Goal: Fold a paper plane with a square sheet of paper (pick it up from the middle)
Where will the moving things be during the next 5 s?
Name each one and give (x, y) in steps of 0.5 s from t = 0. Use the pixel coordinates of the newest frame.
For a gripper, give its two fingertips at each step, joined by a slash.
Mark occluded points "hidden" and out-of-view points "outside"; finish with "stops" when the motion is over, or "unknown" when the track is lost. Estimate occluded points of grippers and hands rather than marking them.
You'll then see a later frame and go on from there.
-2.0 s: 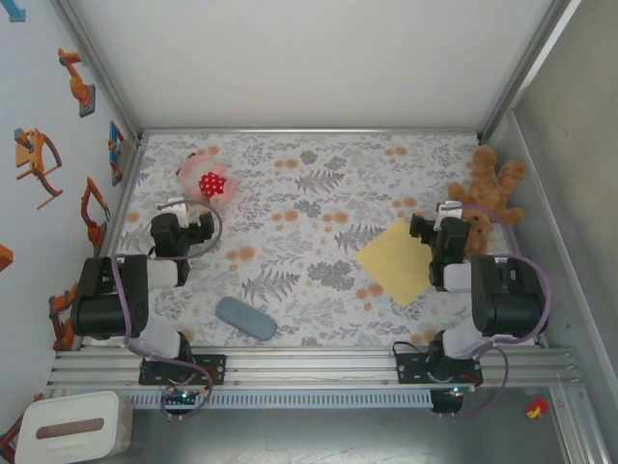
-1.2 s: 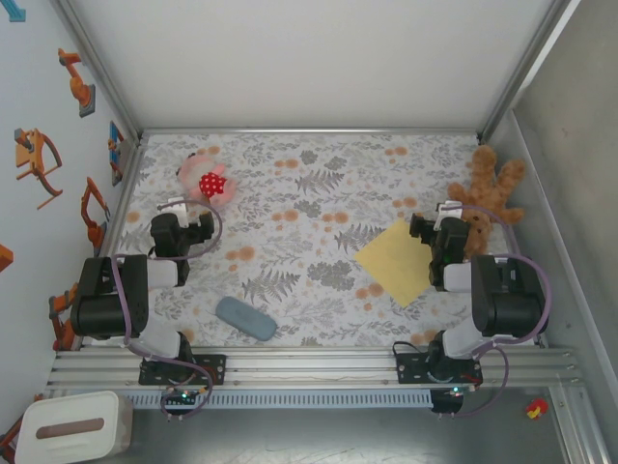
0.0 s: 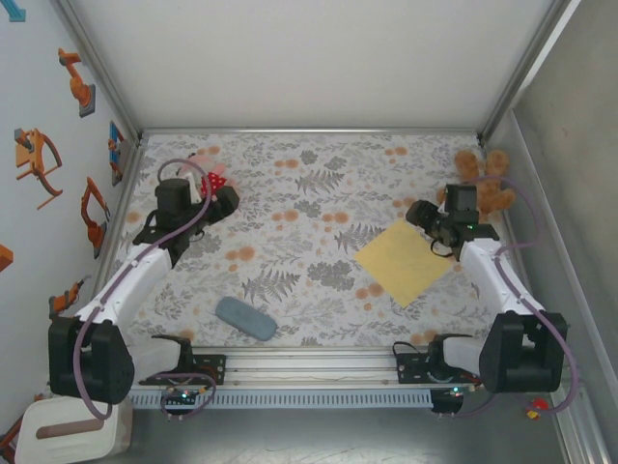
yellow square paper: (403, 262) (403, 262) (403, 262) (350, 248) (309, 253) (309, 253) (308, 252) (306, 249) (304, 246) (303, 242) (301, 240)
robot's left gripper: (209, 206)/(233, 196) (275, 228)/(288, 222) (290, 230)/(302, 224) (276, 229)/(288, 222) (268, 235)/(276, 230) (285, 243)/(287, 242) (285, 247)/(286, 247) (288, 246)/(289, 245) (292, 245)/(296, 241) (292, 239)/(305, 226) (291, 240)/(306, 227)
robot's right gripper: (413, 213)/(433, 225) (398, 242)/(404, 247) (399, 249)/(405, 254) (335, 235)/(342, 237) (308, 227)/(317, 229) (334, 249)/(340, 251) (337, 253)/(339, 254) (330, 250)/(333, 251) (319, 241)/(321, 242) (318, 240)/(320, 240) (311, 240)/(312, 241)

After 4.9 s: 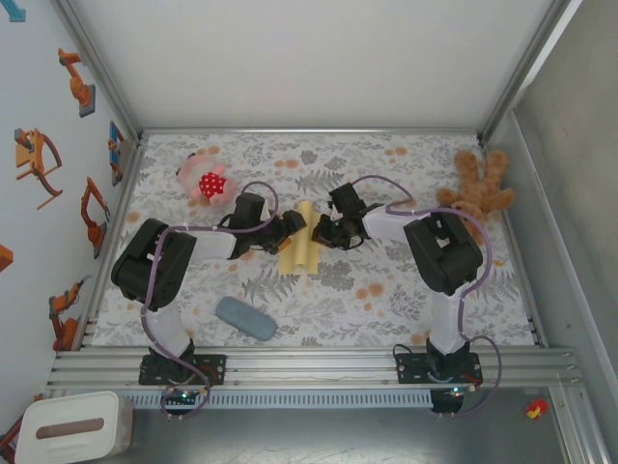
yellow square paper: (301, 240) (299, 243) (294, 228) (290, 207) (293, 203) (293, 202) (294, 204) (318, 201) (315, 229) (310, 242) (310, 243)
robot's left gripper: (291, 240)/(306, 227) (288, 243)/(302, 234) (288, 232)/(293, 229) (288, 202)/(291, 200) (292, 199)/(294, 197) (286, 201)/(289, 199) (286, 202)/(289, 198) (237, 213)/(255, 196) (235, 233)/(254, 215) (262, 247)/(279, 234) (289, 244)/(303, 237)
robot's right gripper: (313, 240)/(315, 241) (308, 241)/(309, 242) (321, 228)/(325, 230) (317, 196)/(333, 205) (308, 198)/(313, 204) (308, 196)/(309, 199) (305, 199)/(306, 199) (333, 192)/(333, 192) (308, 212)/(308, 212) (308, 232)/(308, 232) (313, 237)/(313, 237)

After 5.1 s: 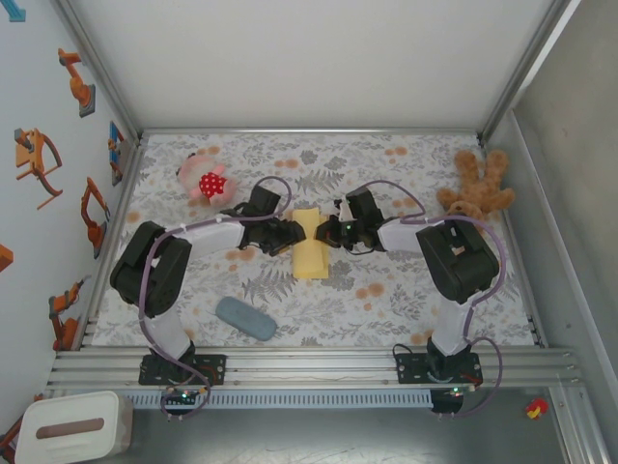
robot's right gripper: (314, 237)/(314, 237) (317, 239)/(317, 239) (322, 241)/(324, 242) (335, 234)/(338, 236) (337, 236)/(340, 237) (335, 239)/(338, 241) (333, 238)/(336, 240) (329, 241)/(332, 242) (322, 242)/(324, 243) (319, 245)/(319, 245) (320, 246)/(320, 246)

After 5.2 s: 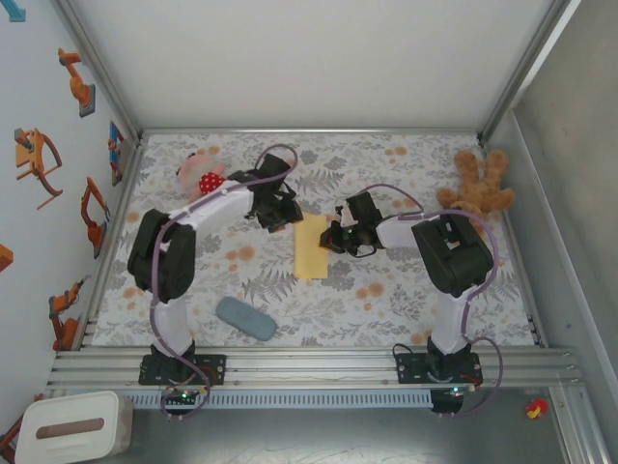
robot's left gripper: (286, 226)/(299, 222) (313, 234)/(313, 234) (315, 245)/(315, 245) (297, 245)/(297, 245) (296, 233)/(296, 233) (297, 235)/(297, 235) (299, 223)/(299, 223) (293, 221)/(293, 221) (302, 219)/(302, 219) (296, 216)/(296, 216) (301, 221)/(301, 221)

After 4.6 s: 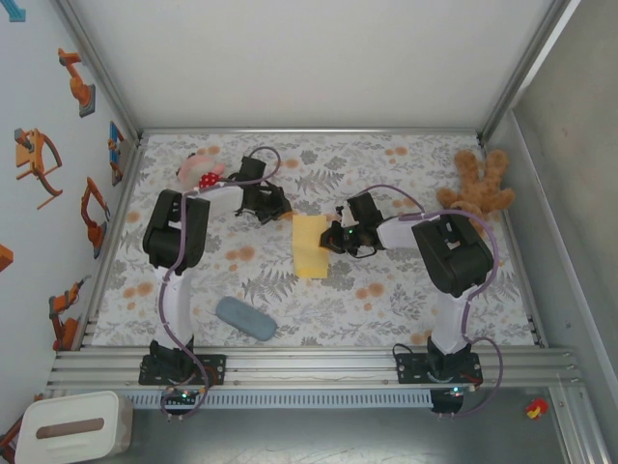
robot's left gripper: (292, 213)/(292, 213) (307, 231)/(307, 231) (300, 248)/(300, 248) (286, 239)/(286, 239) (303, 255)/(303, 255) (286, 254)/(286, 254) (306, 264)/(306, 264) (286, 278)/(286, 278) (305, 262)/(305, 262) (296, 276)/(296, 276) (299, 246)/(303, 244)
robot's right gripper: (321, 249)/(321, 249) (321, 249)/(321, 249) (321, 249)/(321, 249) (321, 249)/(321, 249) (321, 249)/(321, 249) (321, 249)/(322, 249) (322, 249)/(322, 249) (322, 249)/(322, 249) (322, 249)/(322, 249) (320, 246)/(320, 246) (328, 236)/(333, 238)

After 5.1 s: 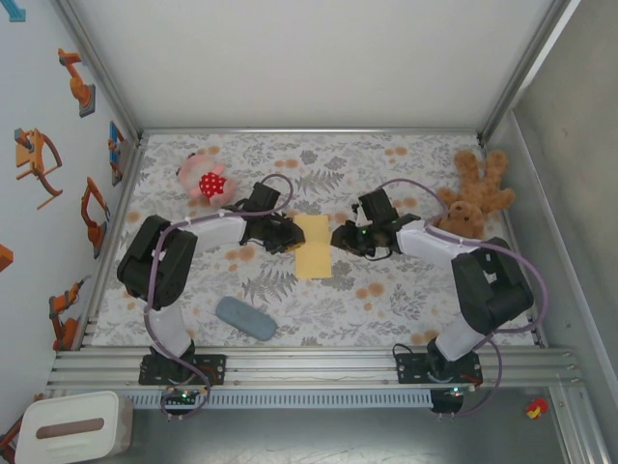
robot's right gripper: (332, 243)/(340, 247) (332, 260)/(343, 266) (326, 263)/(337, 269) (326, 270)/(334, 274) (323, 269)/(329, 272) (330, 271)/(330, 271) (329, 271)/(329, 271) (312, 255)/(312, 255) (305, 256)/(305, 256) stops

